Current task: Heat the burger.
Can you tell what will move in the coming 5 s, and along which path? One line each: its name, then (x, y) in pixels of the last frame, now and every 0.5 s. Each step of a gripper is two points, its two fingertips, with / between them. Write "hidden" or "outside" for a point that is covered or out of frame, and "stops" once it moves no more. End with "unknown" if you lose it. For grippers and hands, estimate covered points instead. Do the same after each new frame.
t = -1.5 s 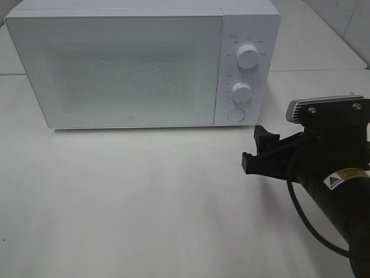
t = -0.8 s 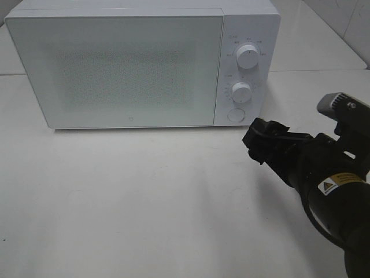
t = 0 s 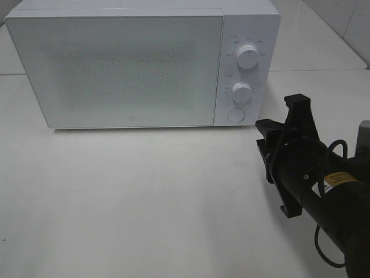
right gripper: (257, 122)/(258, 126) (258, 132)/(259, 136) (259, 142)/(260, 146) (260, 153)/(261, 156) (244, 143)/(245, 146) (240, 131)/(241, 135) (239, 122)/(239, 126) (237, 119)/(238, 122) (236, 115)/(236, 119) (234, 113)/(235, 116) (234, 112)/(234, 116)

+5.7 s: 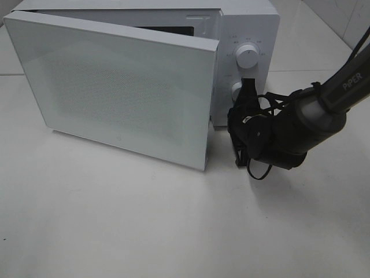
white microwave door: (116, 89) (82, 120) (64, 133) stops
right gripper: (233, 111)/(234, 114) (233, 111)/(234, 114) (234, 111)/(235, 114) (233, 121)/(233, 124) (237, 129)/(238, 132) (233, 135)/(235, 138) (241, 135)/(244, 138) (249, 136)/(251, 140) (254, 146)/(256, 150) (260, 156)/(261, 160) (236, 145)/(237, 149)

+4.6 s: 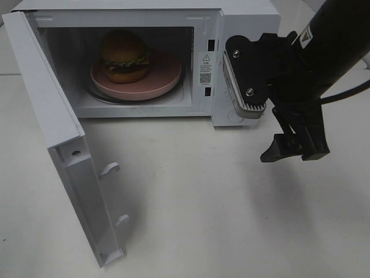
right gripper: (261, 158)/(262, 162) (229, 141)/(231, 145) (198, 125)/(199, 129) (176, 112)/(176, 119) (165, 101)/(162, 115) (158, 93)/(154, 112) (153, 88)/(149, 108) (151, 88)/(148, 104) (148, 87)/(147, 101) (147, 89)/(147, 98) (149, 93)/(149, 98)

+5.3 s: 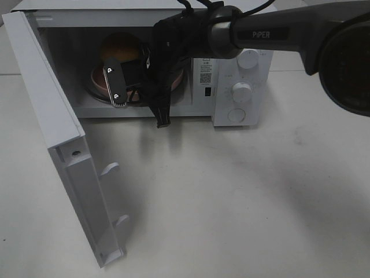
pink plate: (138, 78) (141, 83) (140, 92) (149, 100) (166, 106) (183, 113) (208, 125) (251, 135) (299, 135) (348, 128) (369, 124)
burger: (123, 59) (125, 64) (124, 73) (132, 80) (147, 87) (162, 94) (187, 104) (226, 111) (277, 106) (330, 95) (369, 97)
right gripper: (152, 94)/(153, 100) (158, 98)/(158, 104) (164, 107)/(164, 112) (178, 115)/(179, 120) (199, 124)/(200, 129) (220, 132)/(221, 138) (244, 155)/(243, 162) (281, 176)/(286, 187) (319, 178)/(324, 192) (355, 170)/(357, 182) (369, 160)/(369, 169)

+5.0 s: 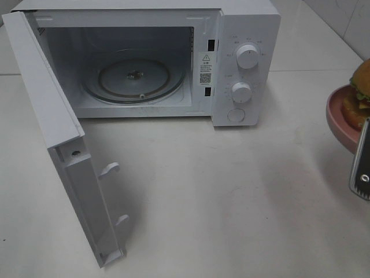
pink plate: (369, 124) hidden hidden (369, 174) (369, 177) stops
right gripper: (369, 159)/(369, 169) (369, 163)/(369, 171) (369, 164)/(369, 171) (369, 163)/(365, 169) (365, 168)/(357, 175) (353, 160)/(346, 167) (342, 151)/(334, 158) (330, 142)/(322, 149) (361, 138)/(351, 144) outside outside

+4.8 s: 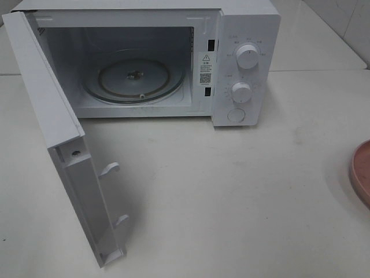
white microwave door: (64, 133) (64, 133) (64, 133) (64, 133) (64, 133) (64, 133) (64, 133) (64, 133) (64, 133) (74, 127) (92, 116)

